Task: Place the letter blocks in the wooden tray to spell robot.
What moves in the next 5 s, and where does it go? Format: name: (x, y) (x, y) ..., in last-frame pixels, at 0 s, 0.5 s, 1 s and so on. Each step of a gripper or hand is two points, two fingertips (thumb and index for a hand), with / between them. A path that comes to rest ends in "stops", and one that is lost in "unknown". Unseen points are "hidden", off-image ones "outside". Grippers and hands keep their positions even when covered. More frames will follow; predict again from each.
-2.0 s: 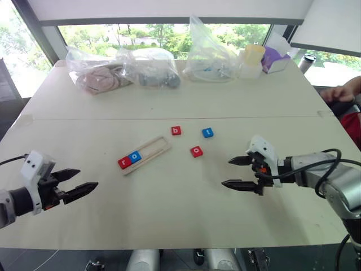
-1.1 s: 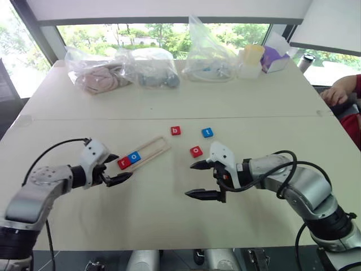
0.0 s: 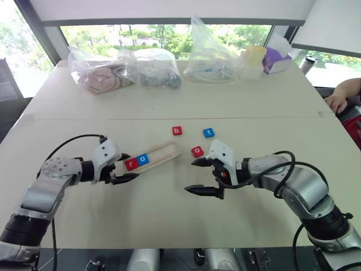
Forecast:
wooden tray: (152, 158) (164, 167) (162, 167) (161, 168) (160, 168) (159, 167) (158, 168) (157, 168) stops
red letter r block: (131, 164) (143, 165) (142, 166) (141, 166) (140, 166) (139, 165) (138, 166) (137, 166) (138, 166) (135, 167) (135, 168)
blue letter o block: (143, 160) (155, 165) (154, 165) (153, 165) (152, 165) (152, 165) (151, 165) (150, 165) (150, 165) (148, 166) (147, 167)
red letter b block: (177, 130) (177, 130) (176, 130) (175, 130) (173, 130) (172, 130) (183, 137) (212, 156) (219, 161) stops
red letter o block: (197, 152) (197, 152) (196, 152) (194, 151) hidden hidden (191, 151) (190, 151) stops
blue letter t block: (209, 133) (209, 133) hidden hidden hidden (204, 132) (203, 132) (202, 132) (202, 132) (199, 132) (199, 132)
left gripper: (131, 156)/(139, 174) (143, 158)/(144, 178) (130, 149)/(135, 169) (113, 138)/(123, 158) (108, 135)/(122, 152) (112, 133)/(128, 150) (124, 134)/(139, 152) (144, 133)/(155, 153) (146, 132)/(158, 152) (152, 149)/(159, 174) (155, 161)/(161, 188)
right gripper: (191, 164)/(184, 188) (196, 159)/(188, 182) (186, 146)/(178, 163) (173, 127)/(165, 140) (171, 125)/(167, 133) (171, 125)/(168, 135) (182, 132)/(179, 141) (210, 151)/(206, 159) (218, 146)/(209, 157) (231, 150)/(222, 168) (221, 151)/(218, 174)
hand on the left: (340, 112)/(334, 113) (339, 111)/(333, 113) (344, 118)/(337, 119) (351, 126)/(343, 127) (352, 131)/(346, 133) (344, 126)/(341, 130) (341, 125)/(339, 129) (342, 125)/(339, 129) (348, 128)/(342, 133) (345, 125)/(340, 129) (344, 124)/(339, 128)
hand on the right: (358, 123)/(360, 133) outside outside (359, 120)/(359, 134) outside (359, 119)/(359, 135) (359, 119)/(358, 135) (358, 120)/(358, 135) (359, 120)/(359, 136) (355, 117)/(356, 133) (353, 116)/(355, 132)

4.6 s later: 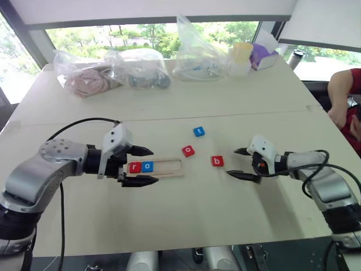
red letter b block: (217, 161) (217, 161) (205, 162) (162, 165) (160, 167) (156, 165) (155, 165) (157, 165) (152, 166) stops
red letter o block: (188, 151) (188, 151) (188, 151) hidden hidden hidden hidden (191, 151) (185, 151) (192, 151) (205, 151)
left gripper: (154, 154)/(159, 180) (153, 161)/(159, 187) (136, 160)/(145, 184) (110, 162)/(122, 183) (111, 167)/(124, 188) (113, 164)/(126, 185) (113, 162)/(126, 183) (126, 147)/(138, 169) (136, 142)/(148, 164) (139, 142)/(151, 164) (143, 142)/(155, 164)
right gripper: (234, 151)/(226, 172) (220, 152)/(218, 173) (206, 156)/(205, 168) (163, 158)/(162, 171) (162, 161)/(160, 172) (157, 159)/(156, 171) (155, 156)/(153, 173) (176, 115)/(165, 135) (188, 139)/(180, 148) (191, 143)/(186, 152) (202, 144)/(198, 150)
hand on the left: (344, 124)/(339, 128) (343, 123)/(339, 127) (342, 122)/(337, 126) (341, 119)/(337, 124) (334, 116)/(329, 118) (335, 116)/(331, 119) (335, 113)/(329, 116) (342, 120)/(337, 124) (332, 116)/(326, 117) (330, 113)/(323, 114) (328, 110)/(322, 112)
hand on the right: (354, 116)/(355, 133) (352, 116)/(355, 130) (353, 117)/(358, 124) (357, 118)/(359, 131) (356, 117)/(358, 132) (355, 116)/(357, 132) (355, 116)/(357, 131) (359, 120)/(359, 133) (350, 114)/(358, 119) stops

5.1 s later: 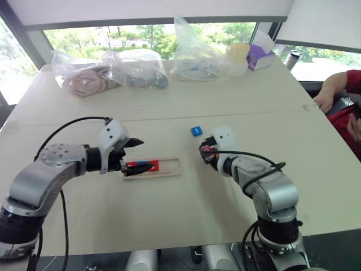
red letter o block: (207, 151) (214, 162) (214, 163) (214, 162) (199, 159) (169, 158) (167, 163) (165, 163) stops
left gripper: (144, 142)/(155, 164) (150, 140)/(159, 162) (147, 144)/(155, 167) (143, 149)/(150, 175) (134, 153)/(141, 180) (122, 153)/(131, 178) (123, 156)/(132, 180) (124, 154)/(134, 178) (125, 153)/(135, 176) (129, 146)/(141, 168) (132, 137)/(144, 159)
right gripper: (204, 145)/(200, 150) (215, 140)/(204, 153) (215, 142)/(206, 156) (213, 150)/(210, 163) (198, 153)/(198, 166) (169, 151)/(167, 164) (167, 155)/(167, 167) (177, 140)/(172, 155) (187, 126)/(177, 142) (198, 123)/(188, 132) (200, 123)/(194, 133)

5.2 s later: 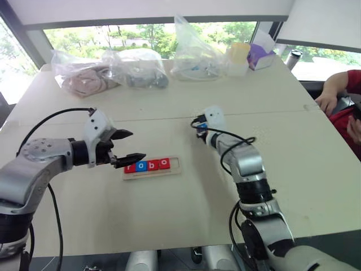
blue letter t block: (202, 128) (216, 151) (220, 158) (219, 157) (218, 158) (188, 160) (175, 160) (173, 158) (173, 159) (175, 163) (173, 162)
left gripper: (133, 133)/(146, 155) (145, 135)/(157, 157) (158, 134)/(168, 158) (169, 151)/(178, 179) (150, 159)/(161, 185) (129, 153)/(141, 176) (123, 150)/(137, 172) (126, 151)/(140, 173) stops
right gripper: (200, 123)/(197, 134) (214, 145)/(210, 153) (219, 136)/(206, 151) (221, 143)/(218, 164) (218, 152)/(218, 164) (187, 154)/(188, 167) (174, 154)/(174, 166) (172, 152)/(172, 164) (172, 152)/(172, 165) (173, 157)/(174, 169) (171, 154)/(172, 170)
hand on the left: (329, 113)/(323, 112) (326, 112)/(319, 111) (328, 113)/(322, 112) (325, 113)/(319, 112) (325, 115)/(319, 113) (325, 112)/(319, 110) (321, 104)/(313, 102) (317, 102)/(310, 99) (322, 107)/(315, 104) outside (347, 141)/(345, 143)

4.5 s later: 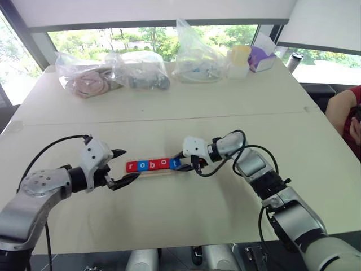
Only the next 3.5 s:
wooden tray: (153, 168) (152, 168) (153, 168) (151, 168) (149, 169) (147, 169) (144, 169) (144, 169)
red letter r block: (131, 167) (130, 168) (131, 167) (129, 168) (127, 169) (125, 169) (122, 169) (122, 169)
blue letter o block: (143, 165) (142, 166) (142, 166) (140, 167) (138, 167) (137, 167) (133, 168) (133, 168)
red letter b block: (153, 164) (152, 165) (153, 164) (151, 165) (149, 165) (148, 166) (144, 167) (144, 167)
red letter o block: (164, 163) (163, 163) (163, 163) (162, 163) (160, 164) (159, 164) (155, 165) (155, 165)
blue letter t block: (175, 163) (173, 162) (174, 162) (172, 162) (171, 162) (169, 162) (166, 164) (166, 164)
left gripper: (127, 151)/(141, 173) (127, 151)/(141, 172) (122, 152)/(137, 171) (99, 153)/(117, 169) (94, 154)/(113, 170) (95, 153)/(114, 168) stops
right gripper: (173, 157)/(174, 169) (171, 154)/(172, 170) (177, 141)/(174, 164) (192, 141)/(183, 162) (187, 140)/(177, 161) (185, 140)/(176, 161) (181, 141)/(173, 163) (179, 138)/(174, 163)
hand on the left: outside (347, 141)/(345, 143) (359, 137)/(356, 147) (360, 132)/(359, 147) (360, 125)/(360, 145) (359, 127)/(359, 146) stops

